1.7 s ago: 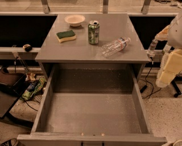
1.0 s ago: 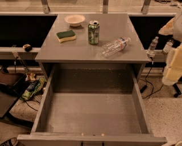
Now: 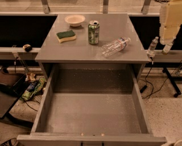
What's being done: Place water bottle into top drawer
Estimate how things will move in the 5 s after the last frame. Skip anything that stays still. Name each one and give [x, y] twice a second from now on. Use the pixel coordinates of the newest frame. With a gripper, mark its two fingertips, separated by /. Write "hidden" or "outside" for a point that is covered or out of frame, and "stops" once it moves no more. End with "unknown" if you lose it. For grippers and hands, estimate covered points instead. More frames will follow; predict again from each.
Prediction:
clear plastic water bottle: [115, 47] [115, 47] [115, 47] [115, 47] [115, 47] [115, 47] [116, 47] [117, 48] [117, 46] [117, 42] [114, 42]
robot gripper: [155, 0]/[166, 43] [140, 0]/[153, 43] [125, 0]/[141, 44] [118, 10]/[135, 47] [110, 19]/[129, 50] [105, 30]/[125, 55] [107, 38]/[121, 57] [108, 43]/[117, 56] [109, 41]/[117, 54] [109, 38]/[116, 51] [106, 38]/[112, 51]

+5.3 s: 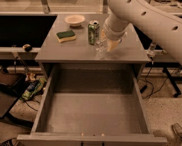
clear plastic water bottle: [110, 42] [112, 45] [114, 48] [116, 47] [118, 47] [117, 57] [114, 75] [102, 92] [94, 99] [87, 106] [86, 108]
robot gripper: [102, 39]/[109, 51] [103, 41]/[110, 54] [105, 44]/[111, 57] [106, 45]/[113, 56] [109, 45]/[115, 56] [107, 56]/[113, 67] [104, 73]/[110, 85] [94, 90]/[99, 102] [87, 96]/[92, 109] [80, 103]/[85, 117] [78, 104]/[83, 118]

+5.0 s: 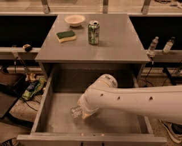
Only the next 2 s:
clear plastic water bottle: [86, 108] [85, 109] [84, 111] [82, 113] [81, 113]
robot gripper: [78, 104]/[83, 118] [78, 104]/[84, 119] [77, 102]/[86, 121] [75, 95]/[90, 126] [74, 93]/[90, 126]

